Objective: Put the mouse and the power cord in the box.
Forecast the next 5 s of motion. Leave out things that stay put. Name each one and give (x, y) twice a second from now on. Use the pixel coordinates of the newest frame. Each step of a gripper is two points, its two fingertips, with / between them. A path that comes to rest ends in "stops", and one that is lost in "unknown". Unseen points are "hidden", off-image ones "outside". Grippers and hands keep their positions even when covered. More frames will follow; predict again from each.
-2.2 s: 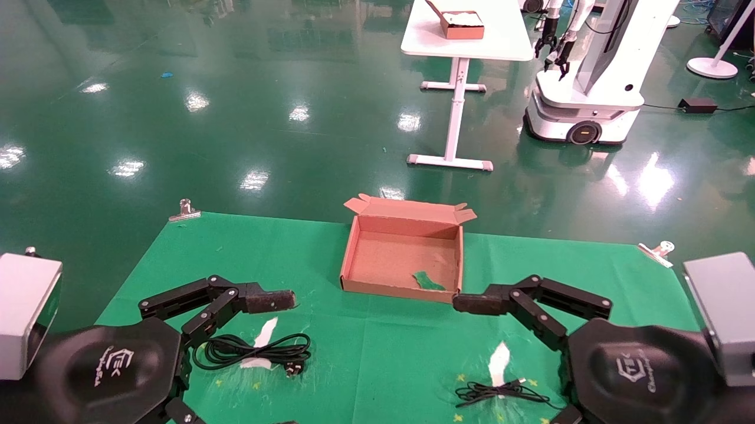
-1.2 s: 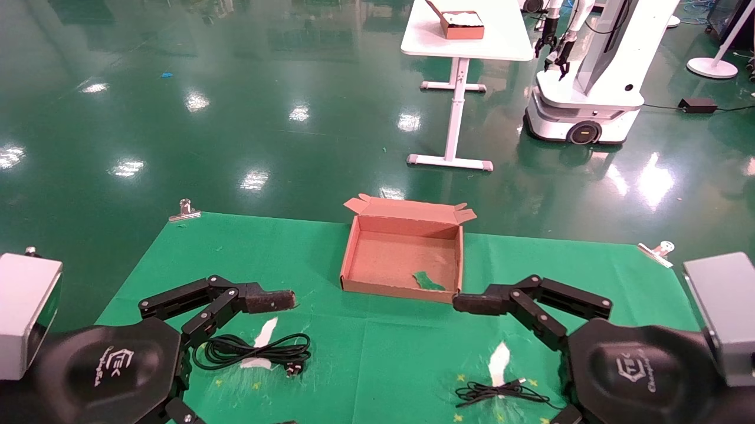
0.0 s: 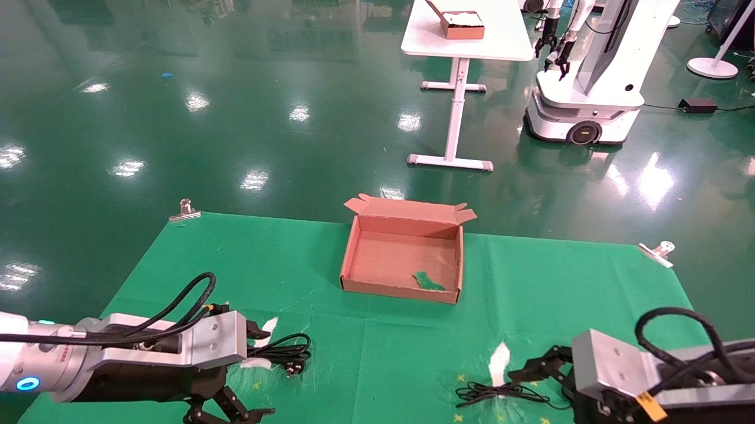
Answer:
black coiled power cord: (252, 353) (252, 353) (252, 353) (252, 353) (252, 353) (252, 353) (252, 353) (253, 353) (255, 346) (256, 339) (254, 330)
robot's left gripper: (261, 404)/(262, 347) (248, 363)/(248, 317) (250, 359)/(249, 314) (252, 362)/(252, 318) (252, 363)/(252, 318) (252, 363)/(252, 318) (252, 363)/(252, 319) (252, 360)/(253, 322) (254, 351)/(254, 330) (254, 344)/(254, 336) (254, 342)/(254, 336)
robot's right gripper: outside/(516, 378) outside/(524, 383) outside/(533, 391) outside/(542, 405) outside/(550, 403) (513, 411)/(507, 359) (508, 402)/(503, 354) (507, 399)/(503, 357) (504, 391)/(502, 366) (502, 383)/(501, 375) (502, 373)/(502, 369)

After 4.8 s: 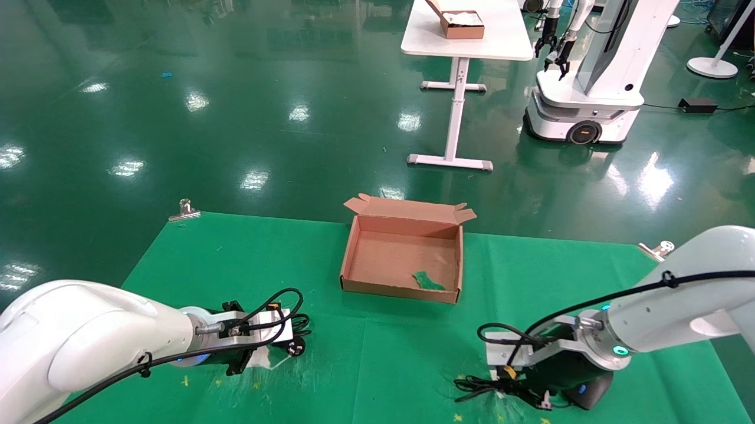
black coiled power cord: (256, 337) (251, 320) (338, 283) (425, 245) (416, 258) (408, 271) (405, 277) stops
black wired mouse: (586, 380) (582, 366) (593, 327) (605, 287) (559, 268) (514, 249) (464, 245) (411, 251) (410, 253) (416, 256) (418, 257)
robot's left gripper: (254, 343)/(254, 337) (261, 322)/(261, 316) (364, 264)/(363, 258) (403, 245)/(403, 240) (394, 248)/(393, 239) (293, 224)/(285, 203) (241, 223)/(223, 191) stops
robot's right gripper: (502, 381)/(502, 376) (507, 330)/(507, 325) (536, 253)/(536, 249) (576, 220)/(576, 215) (558, 203)/(558, 198) (504, 184)/(504, 179) (426, 178)/(426, 174) (399, 209)/(399, 205) (403, 221)/(403, 216) (401, 227)/(401, 212) (392, 264)/(400, 230)

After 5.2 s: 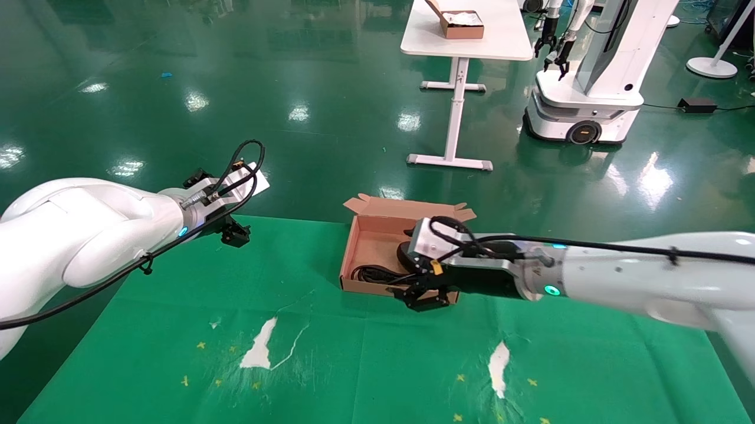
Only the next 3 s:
robot's left gripper: (242, 226)/(221, 189) (255, 276)/(233, 242) (294, 343)/(271, 310) (327, 372)/(307, 331) (320, 389)/(309, 319) outside/(276, 317) unknown
robot's right gripper: (390, 275)/(403, 236) (395, 294)/(416, 245) (421, 329)/(440, 263) (458, 401)/(465, 301) (460, 406)/(466, 304) (461, 407)/(467, 305) unknown

